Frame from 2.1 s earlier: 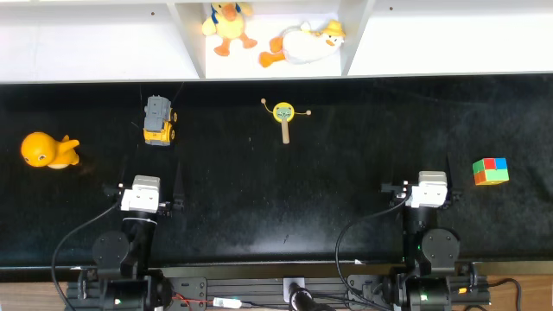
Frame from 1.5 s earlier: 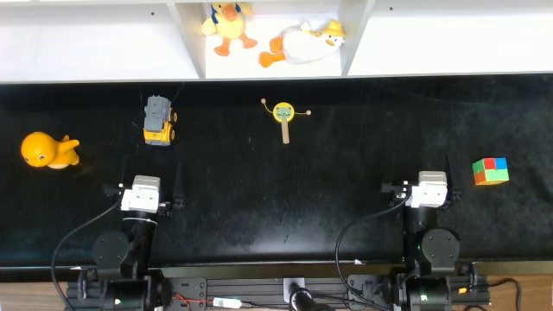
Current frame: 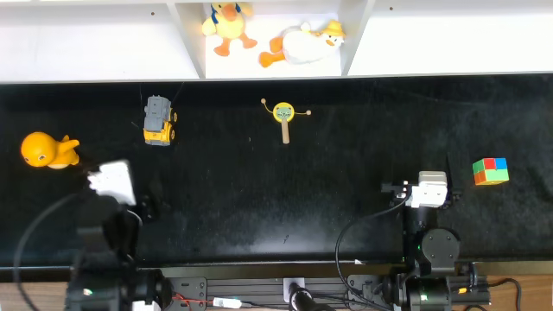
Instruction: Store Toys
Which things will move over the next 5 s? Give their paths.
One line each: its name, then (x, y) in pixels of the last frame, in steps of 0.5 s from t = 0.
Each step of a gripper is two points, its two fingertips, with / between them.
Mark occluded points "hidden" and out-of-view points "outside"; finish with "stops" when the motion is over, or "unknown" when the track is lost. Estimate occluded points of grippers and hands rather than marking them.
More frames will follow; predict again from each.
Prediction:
orange toy dinosaur: (49, 151) (49, 151) (49, 151) (49, 150) (47, 147) (34, 136) (33, 115) (40, 88) (47, 60) (49, 61) (51, 58)
robot's left gripper: (109, 181)/(155, 172) (37, 155)/(90, 147) outside/(49, 159) (15, 160)/(60, 152) (37, 146)/(49, 145) (28, 140)/(35, 139) (23, 103)/(30, 102) (36, 74)/(41, 73) (34, 60)/(40, 59) (37, 60)/(43, 59) (40, 56)/(47, 55)

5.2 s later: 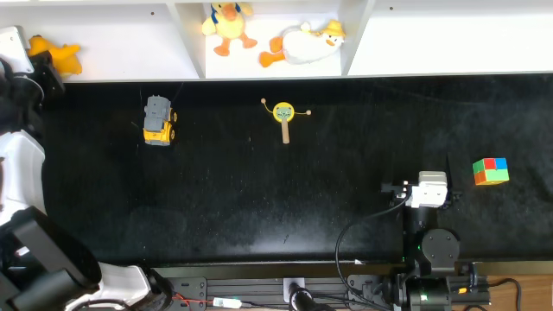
robot's left gripper: (40, 55)/(47, 54) (41, 47)/(60, 44) (31, 52)/(76, 45) (21, 48)/(67, 41) (24, 34)/(71, 29) (33, 38)/(78, 32) (22, 44)/(68, 37) (30, 63)/(77, 56) (116, 130)/(159, 131) (139, 124)/(179, 128) (142, 122)/(179, 125)

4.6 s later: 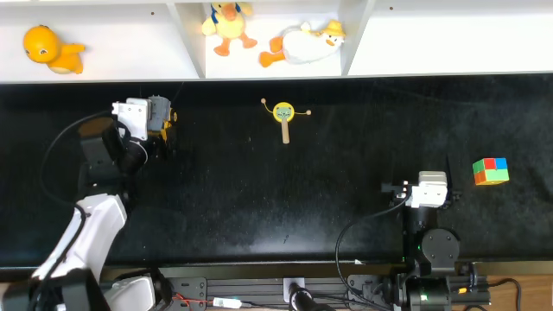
yellow and grey toy truck: (159, 121) (159, 121) (162, 123) (152, 125) (146, 98) (151, 60) (153, 53) stops
robot's left gripper: (139, 121)/(178, 124) (143, 121)/(178, 124) (150, 122)/(170, 123) (138, 127)/(160, 129) (128, 92)/(151, 93) (136, 51)/(157, 52) (117, 73)/(160, 74) (116, 144)/(164, 145) (117, 161)/(166, 159) stops
robot's right gripper: (395, 154)/(446, 155) (395, 154)/(446, 155) (395, 154)/(446, 155) (395, 154)/(446, 155) (395, 154)/(446, 155) (395, 154)/(446, 155) (395, 154)/(446, 155) (395, 154)/(446, 155) (395, 154)/(446, 155) (395, 154)/(446, 155) (386, 161)/(434, 158)

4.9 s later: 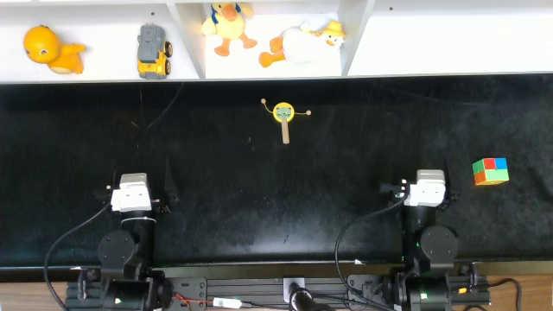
yellow rattle drum with wooden handle: (284, 118) (284, 118) (284, 118) hidden hidden hidden (411, 110) (391, 64) (386, 49) (385, 44) (385, 43)
robot's right gripper: (393, 155)/(444, 155) (350, 172)/(393, 163) (287, 160)/(328, 160) (269, 144)/(304, 143) (290, 137)/(291, 137) (352, 141)/(355, 142) (411, 141)/(415, 141) (394, 85)/(397, 85) (387, 66)/(391, 65) (369, 81)/(406, 71) (404, 144)/(455, 136)

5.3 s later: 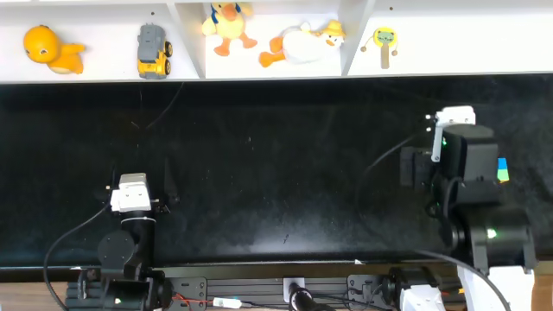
multicoloured puzzle cube: (491, 171) hidden hidden (491, 171) hidden hidden hidden (493, 142) (493, 142) hidden (490, 141)
robot's right gripper: (416, 155)/(472, 151) (431, 154)/(486, 156) (484, 163)/(534, 169) (470, 165)/(515, 163) (465, 172)/(503, 170) (473, 167)/(498, 169) (499, 114)/(527, 119) (492, 119)/(521, 126) (506, 154)/(539, 166) (487, 137)/(522, 146) (477, 136)/(511, 146)

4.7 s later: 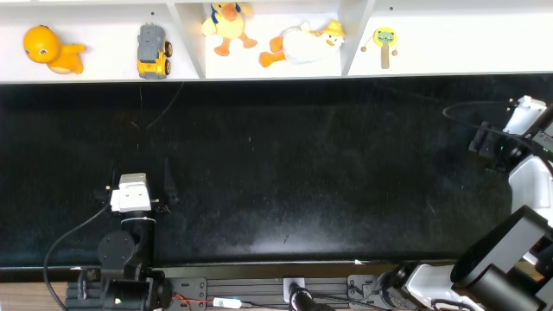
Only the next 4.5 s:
multicoloured puzzle cube: hidden (490, 141) (486, 129) (487, 83) (486, 46) (475, 44) stops
robot's right gripper: (480, 134)/(516, 143) (484, 138)/(505, 143) (479, 126)/(501, 131) (516, 66)/(541, 72) (472, 39)/(506, 43) (465, 67)/(511, 74) (396, 118)/(445, 115) (376, 160)/(423, 153) (387, 156)/(437, 153) (387, 156)/(437, 153)

